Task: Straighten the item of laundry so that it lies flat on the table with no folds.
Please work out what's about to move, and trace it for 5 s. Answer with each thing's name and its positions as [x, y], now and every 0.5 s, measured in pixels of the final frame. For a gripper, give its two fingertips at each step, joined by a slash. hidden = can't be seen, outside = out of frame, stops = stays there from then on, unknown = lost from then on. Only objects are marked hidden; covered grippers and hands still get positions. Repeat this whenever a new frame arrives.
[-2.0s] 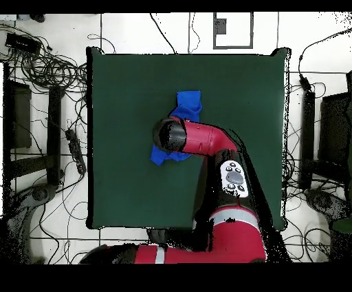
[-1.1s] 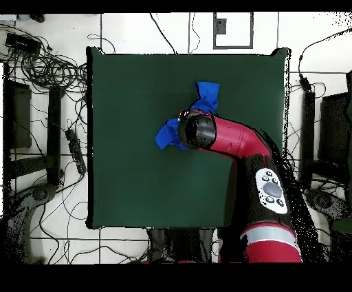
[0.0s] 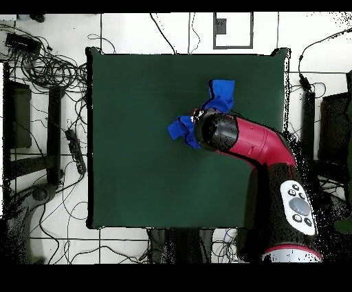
gripper: [212, 116]/[212, 116] [210, 117]/[210, 117] [210, 118]/[210, 118] [205, 116]/[217, 119] [203, 119]/[215, 121] [196, 123]/[207, 124] [186, 129]/[197, 130] [186, 130]/[197, 131] [187, 130]/[197, 131] [187, 130]/[197, 130] [194, 129]/[194, 129]

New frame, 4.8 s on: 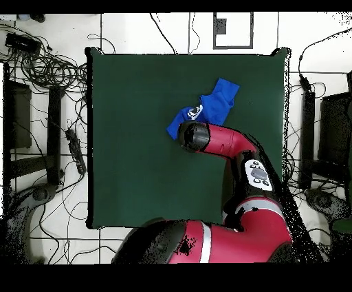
blue printed shirt: [205, 113] [205, 113] [204, 113] [197, 115] [183, 121] [177, 126] [177, 130] [174, 136] [171, 138] stops
gripper: [194, 129]/[194, 129] [194, 129]/[194, 129] [193, 129]/[193, 129] [194, 124]/[194, 124] [186, 128]/[186, 128] [181, 142]/[181, 142] [182, 142]/[182, 142] [179, 137]/[194, 140] [187, 125]/[202, 128] [199, 116]/[212, 119] [196, 125]/[208, 128]

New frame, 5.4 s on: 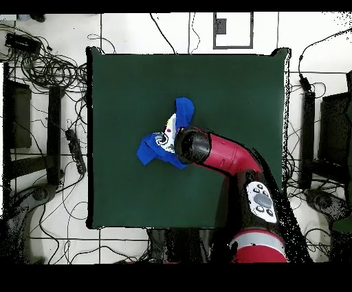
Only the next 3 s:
blue printed shirt: [171, 138] [171, 138] [171, 138] [172, 138] [172, 138] [173, 137] [183, 131]
gripper: [189, 132]/[200, 134] [184, 134]/[195, 135] [184, 128]/[194, 130] [187, 127]/[189, 127] [188, 127]/[188, 127] [189, 126]/[189, 126] [206, 117]/[206, 117]

